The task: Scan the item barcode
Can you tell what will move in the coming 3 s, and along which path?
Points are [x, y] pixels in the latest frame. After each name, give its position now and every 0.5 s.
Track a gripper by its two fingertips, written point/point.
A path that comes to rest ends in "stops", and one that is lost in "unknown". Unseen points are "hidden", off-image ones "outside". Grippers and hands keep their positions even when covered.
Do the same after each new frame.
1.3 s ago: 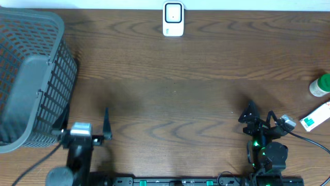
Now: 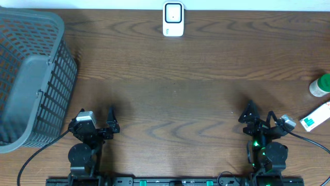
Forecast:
robot's right gripper: [251, 101]/[270, 110] [251, 101]/[270, 110] [251, 101]/[270, 110] [252, 101]/[275, 109] [244, 103]/[271, 106] stops

